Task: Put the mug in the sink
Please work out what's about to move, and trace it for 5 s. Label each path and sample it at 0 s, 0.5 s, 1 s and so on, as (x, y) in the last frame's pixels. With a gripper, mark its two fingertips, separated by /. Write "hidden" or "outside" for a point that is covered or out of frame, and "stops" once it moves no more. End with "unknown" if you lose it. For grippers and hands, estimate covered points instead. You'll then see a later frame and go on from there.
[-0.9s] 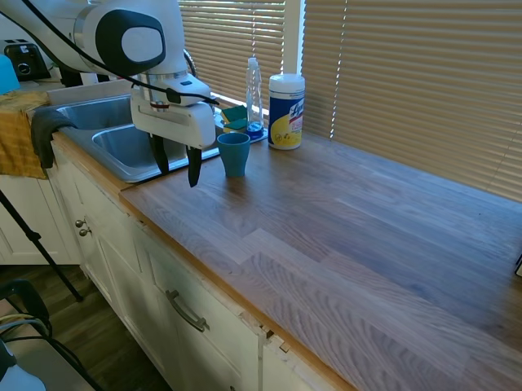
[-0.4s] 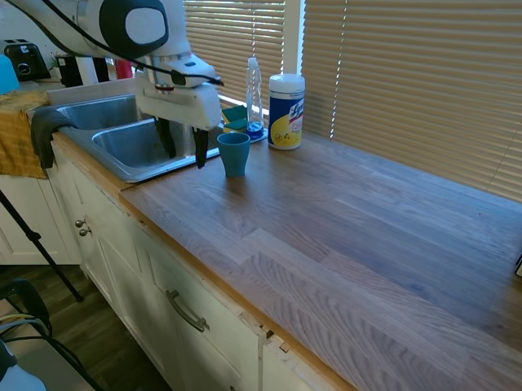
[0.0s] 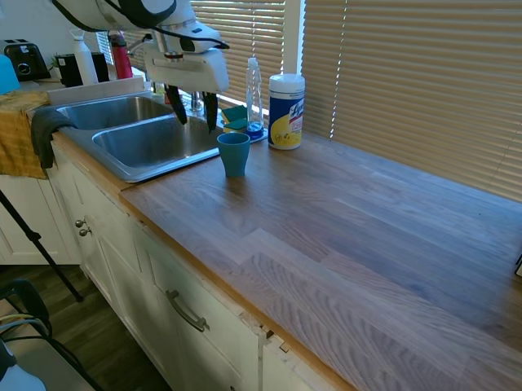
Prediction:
teal mug: (234, 154) (234, 154) (234, 154) (234, 154) (233, 154) (228, 139) (213, 142) (195, 156) (184, 165) hidden hidden
gripper: (214, 128)/(187, 122) (234, 140)/(210, 134) (237, 159)/(215, 153) (235, 159)/(216, 154) (230, 158)/(221, 155) (225, 147)/(224, 147) (186, 108)/(186, 108) (178, 145)/(178, 145) (177, 174)/(177, 174) (177, 178)/(177, 178) (182, 168)/(176, 167)

